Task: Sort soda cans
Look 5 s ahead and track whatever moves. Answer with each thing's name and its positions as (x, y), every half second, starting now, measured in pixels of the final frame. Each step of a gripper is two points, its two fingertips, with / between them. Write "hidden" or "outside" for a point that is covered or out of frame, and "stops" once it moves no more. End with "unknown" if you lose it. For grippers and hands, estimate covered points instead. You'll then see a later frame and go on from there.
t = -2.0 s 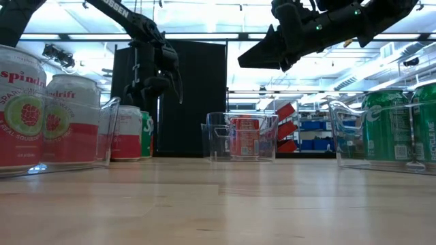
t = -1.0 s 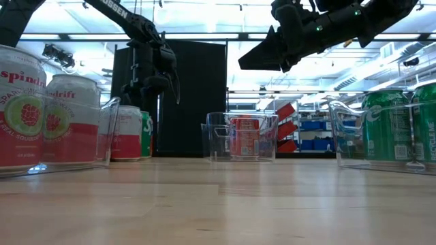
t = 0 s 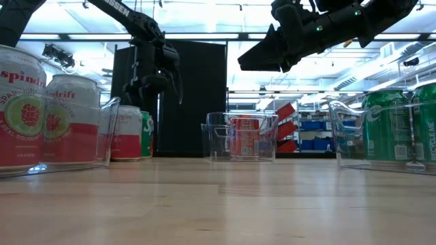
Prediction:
orange Fanta can: (144, 136) (144, 136) (144, 136) (169, 111) (197, 81) (211, 109) (216, 123) (220, 133) (223, 135) stops
robot's left gripper: (138, 116)/(146, 116) (139, 118)/(148, 118) (141, 123)/(147, 124) (165, 100)/(169, 100) (190, 66)/(195, 64) (206, 92)/(210, 91) (213, 113)/(217, 114) (215, 112)/(221, 113) (210, 92)/(214, 92) (182, 64)/(182, 64) (132, 73)/(132, 73)
robot's right gripper: (239, 62)/(242, 67) (238, 61)/(242, 68) (239, 62)/(242, 69) (239, 65)/(242, 69) (242, 53)/(244, 57) (243, 55)/(245, 59) (244, 57)/(246, 61) (244, 58)/(246, 62) (245, 61)/(247, 65) (243, 75)/(245, 78) (239, 77)/(242, 80)

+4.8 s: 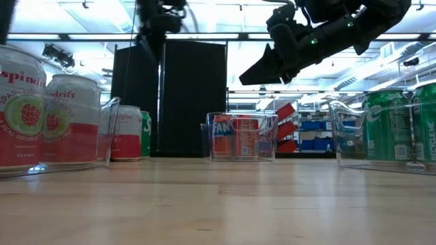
green Sprite can: (138, 135) (138, 135) (138, 135) (138, 135) (138, 135) (138, 135) (139, 135) (140, 135) (147, 135) (154, 135) (157, 135)
robot's left gripper: (159, 65)/(159, 65) (107, 78)/(107, 78) (98, 87)/(107, 85) (100, 103)/(115, 103) (104, 113)/(119, 113) (114, 117)/(129, 116) (109, 117)/(122, 118) (113, 117)/(120, 118) (118, 143)/(118, 143) (149, 139)/(149, 139) (166, 97)/(166, 97)
robot's right gripper: (240, 80)/(242, 83) (238, 73)/(240, 76) (236, 68)/(238, 72) (236, 68)/(238, 72) (236, 68)/(238, 73) (236, 68)/(238, 73) (236, 68)/(238, 74) (235, 67)/(238, 73) (237, 71)/(238, 73) (236, 71)/(237, 71) (220, 48)/(222, 51)

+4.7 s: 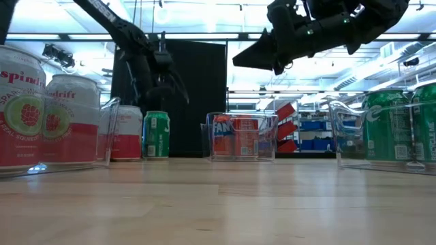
green Sprite can: (157, 135) (157, 135) (157, 135) (156, 135) (156, 135) (172, 102) (222, 38) (294, 34) (371, 46) (414, 90) (414, 123)
robot's left gripper: (159, 128)/(159, 128) (169, 80)/(170, 80) (150, 53)/(150, 53) (132, 50)/(132, 50) (132, 55)/(132, 55) (132, 55)/(132, 55) (132, 53)/(132, 53) stops
robot's right gripper: (234, 61)/(234, 63) (199, 58)/(202, 61) (163, 73)/(171, 77) (151, 98)/(169, 102) (145, 118)/(163, 122) (152, 97)/(167, 101) outside/(220, 10) (270, 15)/(290, 23) (340, 23)/(360, 32) (391, 59)/(413, 66) (389, 97)/(407, 104)

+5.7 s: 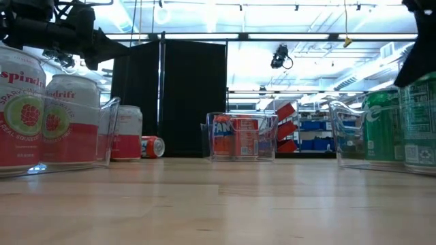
robot's left gripper: (132, 51)/(132, 51) (140, 59)/(140, 58) (150, 58)/(150, 58) (143, 53)/(143, 52) (125, 70)/(125, 70) (99, 87)/(101, 86) (106, 101)/(111, 99) (108, 109)/(114, 107) (108, 115)/(113, 113) (110, 111)/(112, 110) (113, 99)/(115, 99)
robot's right gripper: (400, 89)/(421, 96) (362, 38)/(380, 47) (243, 48)/(253, 56) (170, 57)/(177, 68) (174, 47)/(182, 60) (184, 38)/(190, 51) (185, 44)/(192, 57) stops

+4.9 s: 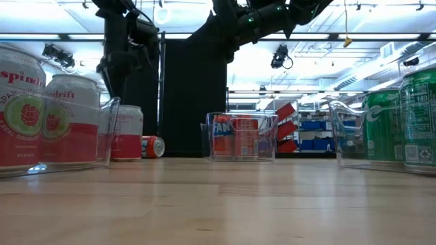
green Sprite can: hidden hidden hidden hidden hidden (136, 101) (153, 106) (175, 111) (196, 117) (203, 121) (209, 124)
robot's left gripper: (114, 99)/(116, 99) (105, 97)/(106, 96) (102, 103)/(108, 101) (107, 113)/(116, 110) (108, 120)/(112, 118) (126, 92)/(131, 92) (154, 58)/(156, 54) (180, 53)/(178, 44) (194, 93)/(188, 88) (203, 98)/(193, 91) (207, 100)/(198, 92)
robot's right gripper: (185, 44)/(190, 56) (185, 44)/(190, 56) (185, 45)/(191, 58) (187, 49)/(192, 61) (187, 50)/(193, 62) (191, 47)/(197, 57) (235, 21)/(237, 32) (257, 48)/(258, 52) (261, 60)/(261, 61) (262, 57)/(262, 57) (261, 56)/(261, 57)

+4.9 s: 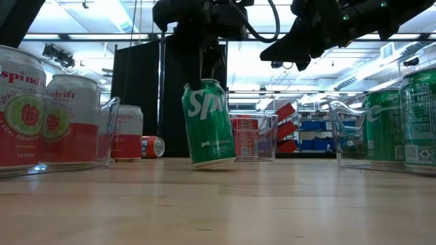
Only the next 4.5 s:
green Sprite can: (208, 124) (212, 125) (208, 116) (209, 121) (207, 121) (200, 122) (195, 123) stops
robot's left gripper: (206, 100)/(197, 92) (211, 99)/(203, 91) (209, 91)/(201, 81) (212, 91)/(203, 81) (208, 96)/(200, 87) (207, 92)/(197, 78) (203, 93)/(187, 73) (211, 66)/(200, 48) (184, 63)/(169, 43) (172, 58)/(151, 39)
robot's right gripper: (261, 56)/(261, 57) (262, 56)/(261, 57) (262, 54)/(261, 59) (262, 52)/(261, 61) (262, 51)/(261, 62) (262, 50)/(261, 63) (262, 49)/(261, 62) (262, 30)/(258, 46) (222, 45)/(222, 65) (180, 71)/(188, 90)

